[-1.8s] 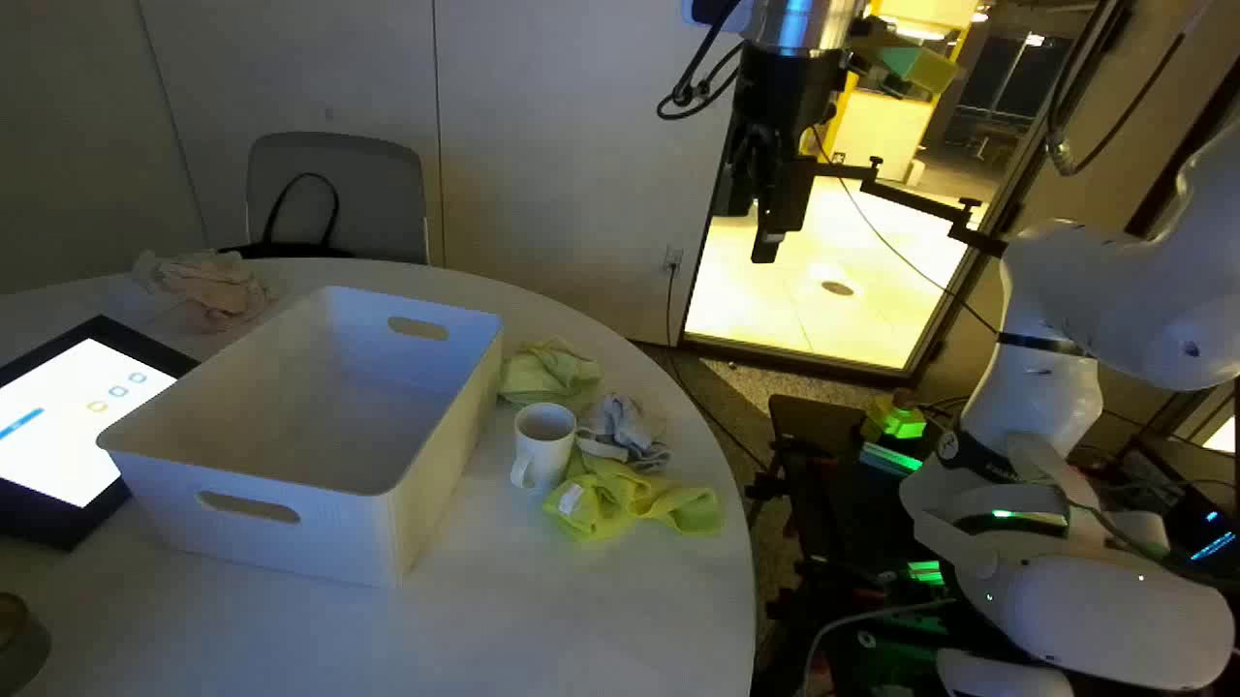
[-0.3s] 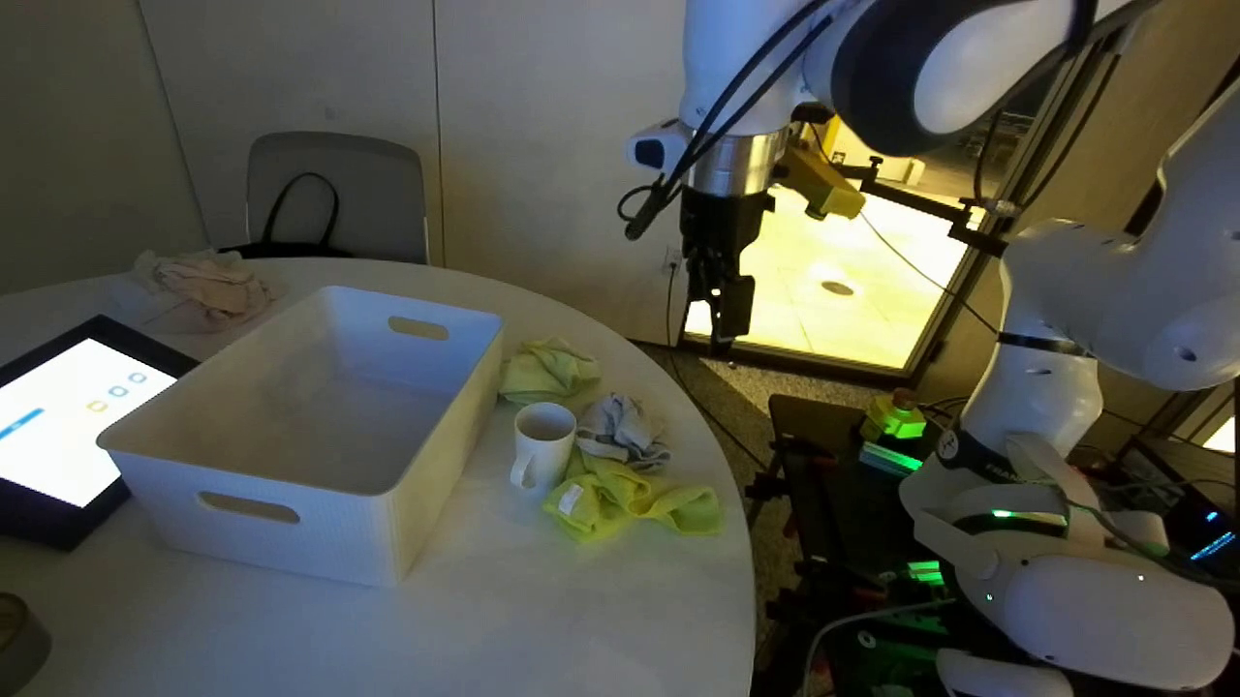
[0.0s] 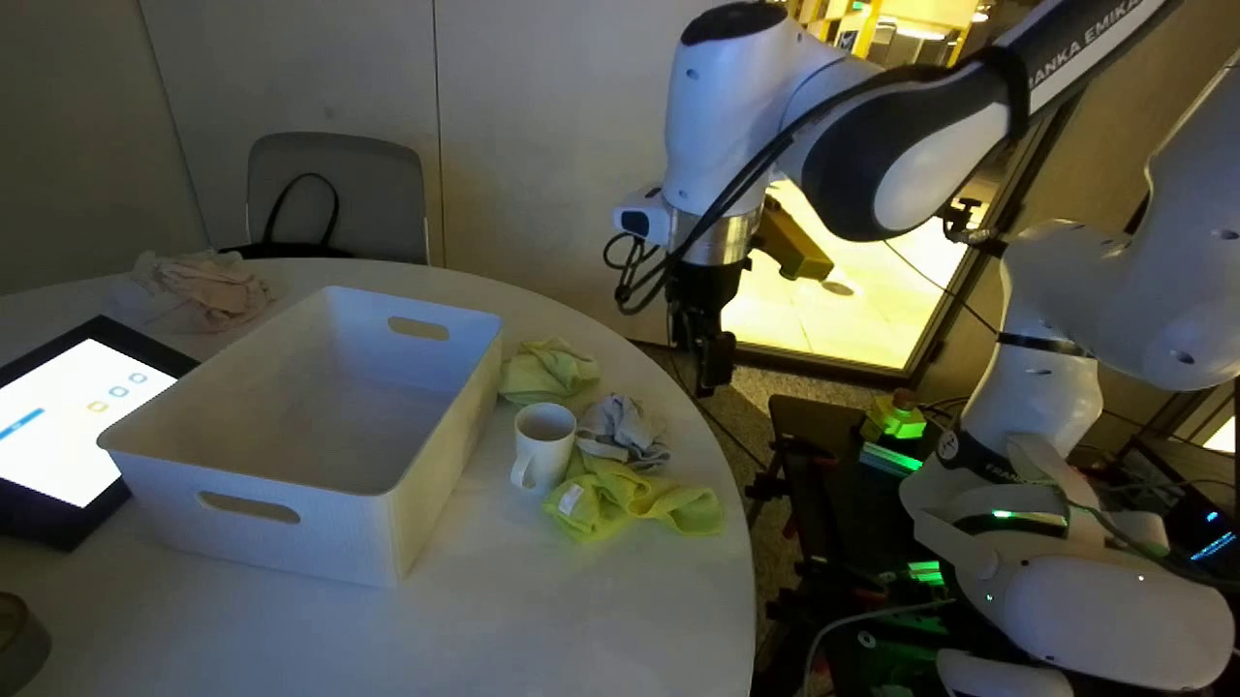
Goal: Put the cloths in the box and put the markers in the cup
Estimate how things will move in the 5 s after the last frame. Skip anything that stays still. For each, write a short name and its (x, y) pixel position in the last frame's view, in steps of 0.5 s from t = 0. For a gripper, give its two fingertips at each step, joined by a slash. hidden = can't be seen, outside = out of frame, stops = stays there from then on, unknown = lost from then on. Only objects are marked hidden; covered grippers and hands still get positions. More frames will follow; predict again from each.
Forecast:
yellow-green cloth with white tag: (624, 501) (624, 501) (624, 501) (624, 501) (624, 503) (622, 504) (619, 505) (615, 504) (589, 486) (563, 444) (558, 445)
gripper: (677, 340)/(700, 391) (659, 392)/(685, 444) (643, 436)/(669, 490) (619, 449)/(635, 505) (598, 463)/(609, 520) (594, 466)/(601, 513) (590, 481)/(593, 498) (591, 480)/(593, 487) (574, 432)/(577, 440) (544, 384)/(547, 394) (539, 370)/(542, 381)

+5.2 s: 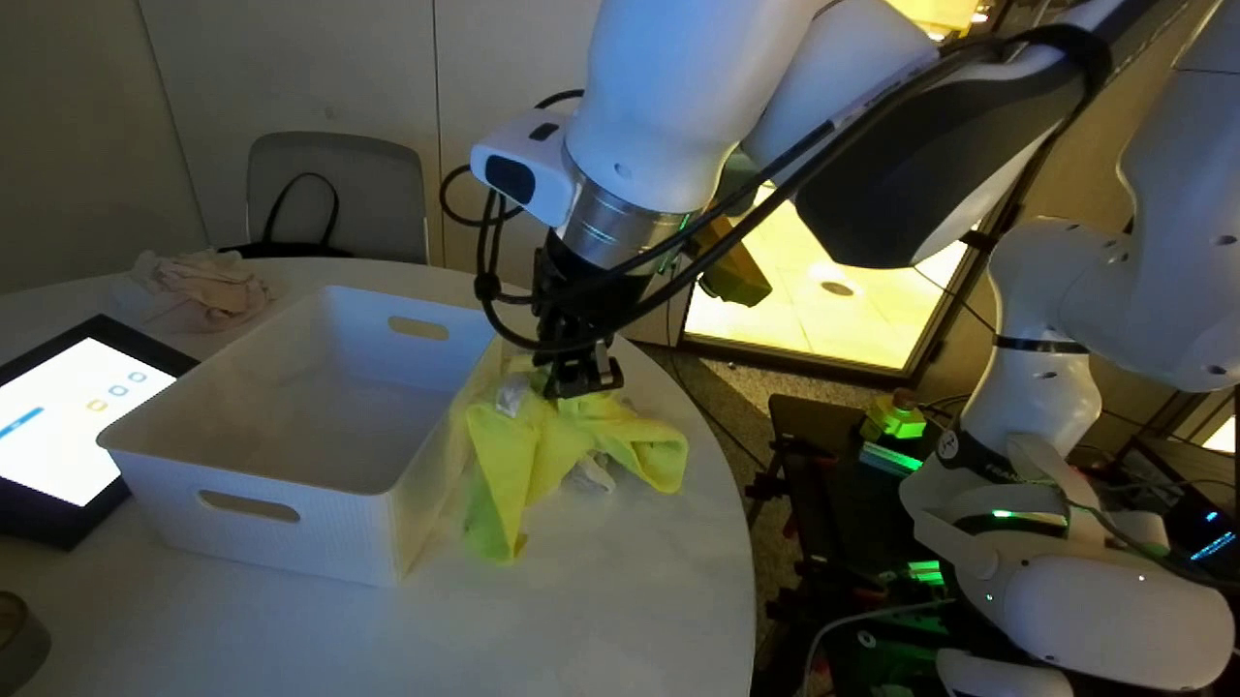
yellow-green cloth with white tag: (558, 449) (523, 571) (523, 571) (523, 571) (523, 571) (523, 571) (523, 571) (523, 568) (504, 571) (498, 495) (490, 374)
gripper: (541, 362)/(550, 390) (540, 336)/(570, 408) (546, 411)/(588, 480) (550, 494)/(597, 552) (563, 503)/(607, 557) (579, 515)/(619, 567) (585, 517)/(616, 563) (597, 534)/(608, 549) (582, 528)/(582, 529) (539, 436)/(539, 437) (537, 300)/(537, 301)

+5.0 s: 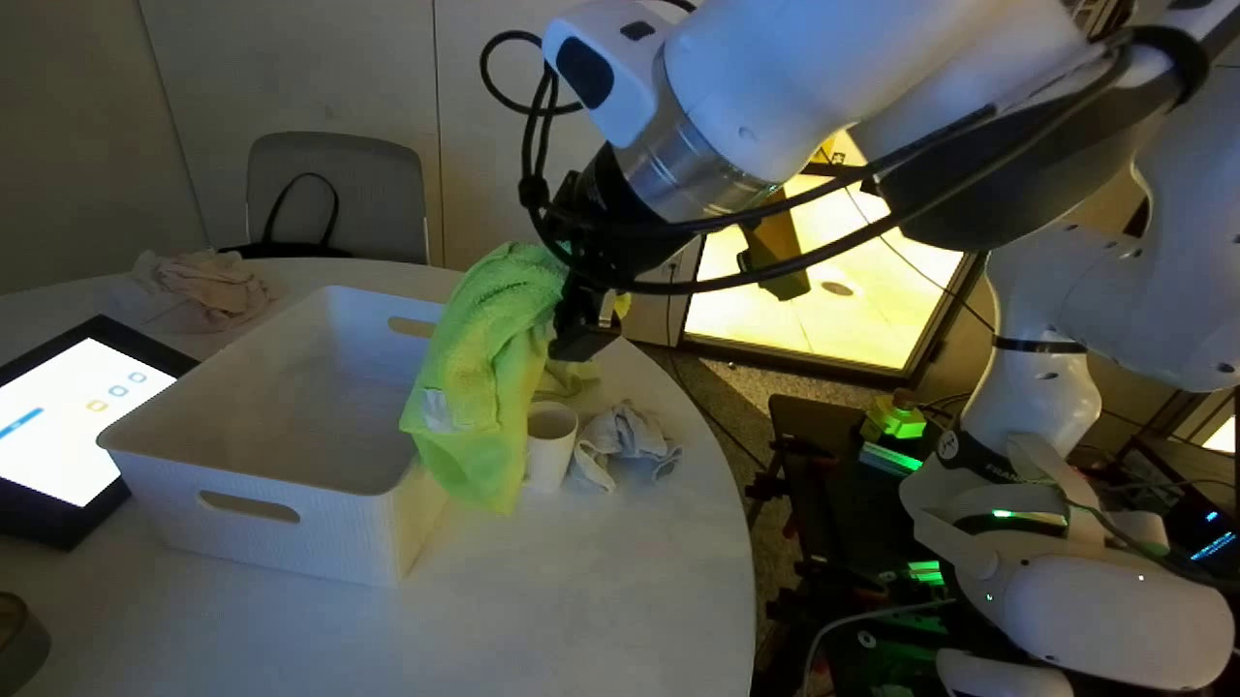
yellow-green cloth with white tag: (490, 374) (533, 325) (515, 284) (490, 293) (420, 325) (371, 331) (368, 378) (374, 437) (376, 449) stops
green marker: hidden (503, 508) (486, 573) stops
gripper: (537, 300)/(537, 301) (555, 249)/(554, 251) (570, 205)/(569, 207) (540, 213)/(538, 216) (468, 238)/(465, 242) (399, 244)/(393, 252) (378, 249)/(375, 253) (402, 258)/(377, 292) (423, 267)/(386, 333) (481, 333)/(468, 401) (547, 400)/(555, 465)

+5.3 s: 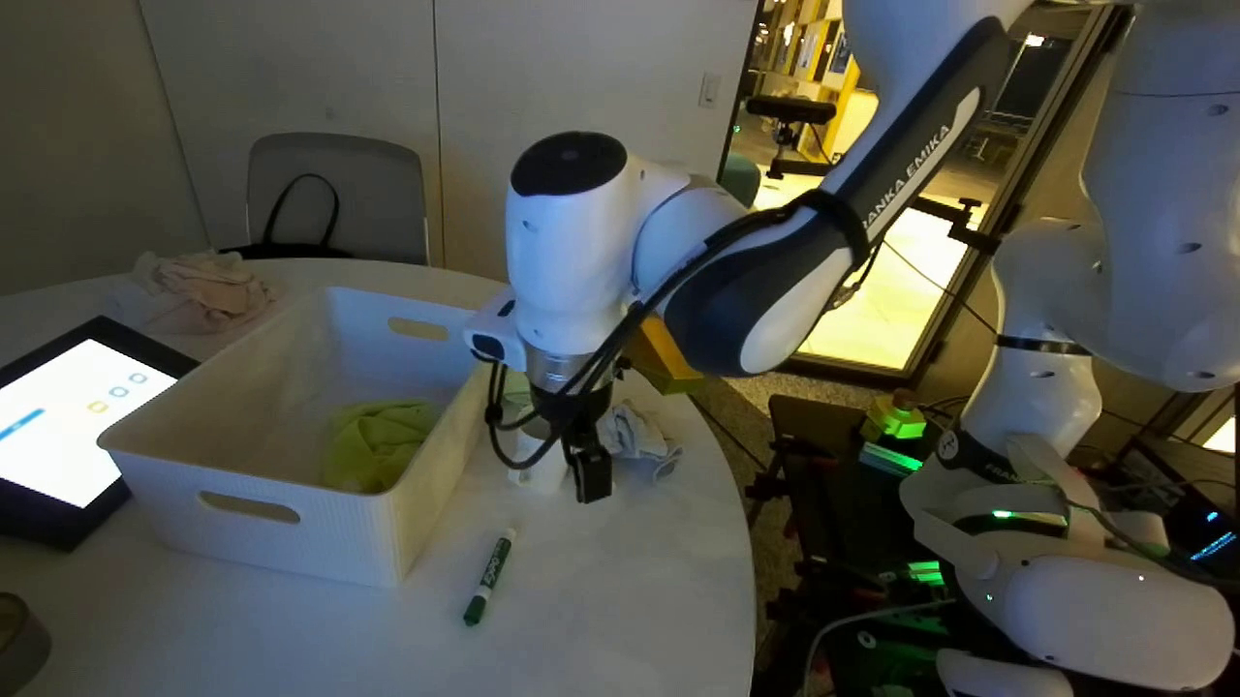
yellow-green cloth with white tag: (376, 449) (376, 449) (376, 449) (376, 449) (376, 449) (367, 450) (356, 451) (346, 451) (337, 450) stops
white plastic box: (306, 430) (306, 430) (306, 430) (306, 430) (306, 430) (300, 431) (291, 432) (283, 432) (276, 433) stops
gripper: (557, 429)/(584, 492) (559, 485)/(609, 541) (552, 521)/(613, 574) (533, 535)/(600, 579) (515, 562)/(586, 602) (502, 569)/(573, 609) (492, 576)/(561, 614) (483, 570)/(551, 608) (472, 567)/(540, 601) stops

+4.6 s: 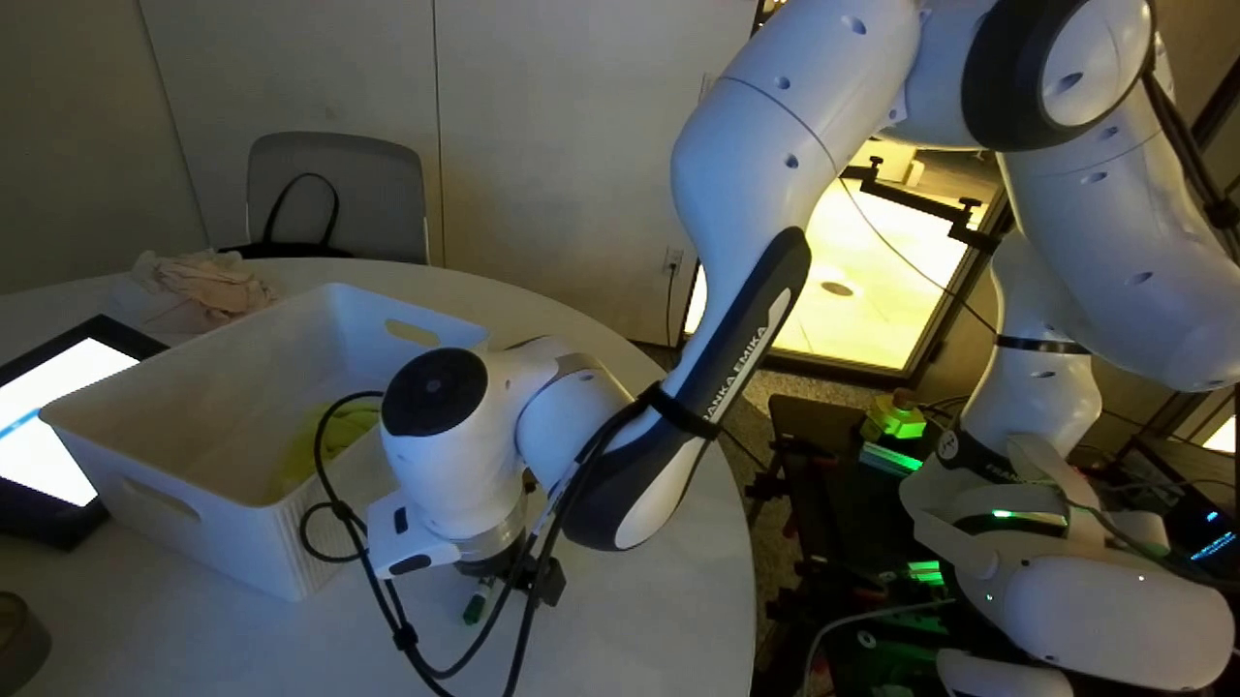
green marker: (492, 575) (492, 575) (492, 575) (496, 577) (492, 575) (502, 536) (511, 498) (522, 445) (523, 409) (525, 399) (527, 416)
gripper: (469, 567)/(535, 596) (469, 565)/(534, 593) (471, 566)/(529, 591) (487, 573)/(508, 583) (489, 574)/(507, 582) (495, 567)/(515, 576) (505, 518)/(523, 531) (516, 459)/(528, 476) (513, 419)/(520, 435) (515, 405)/(521, 420) (514, 424)/(519, 439)

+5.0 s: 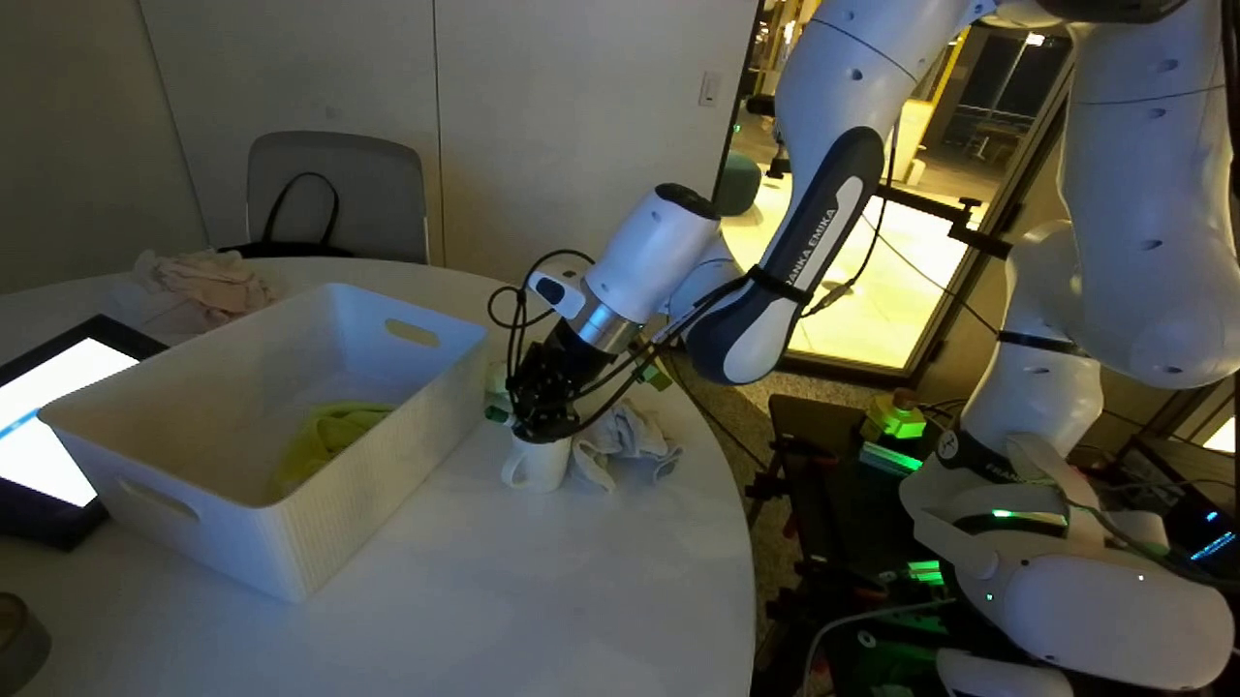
green marker: (527, 416) (532, 429) (532, 416) (532, 404) (548, 423) (557, 466) (543, 465) (530, 463) (529, 453) (533, 430) (537, 431)
white mug: (539, 449) (531, 451) (526, 437) (522, 424) (540, 447) (559, 484) (548, 480) (537, 476) (533, 461) (537, 442) (541, 444)
gripper: (514, 424)/(519, 439) (518, 425)/(526, 448) (516, 407)/(529, 443) (516, 381)/(530, 419) (529, 402)/(551, 443) (537, 450)/(562, 489) (522, 474)/(531, 489) (520, 471)/(521, 472) (524, 458)/(525, 459) (541, 443)/(541, 443) (544, 434)/(545, 435)

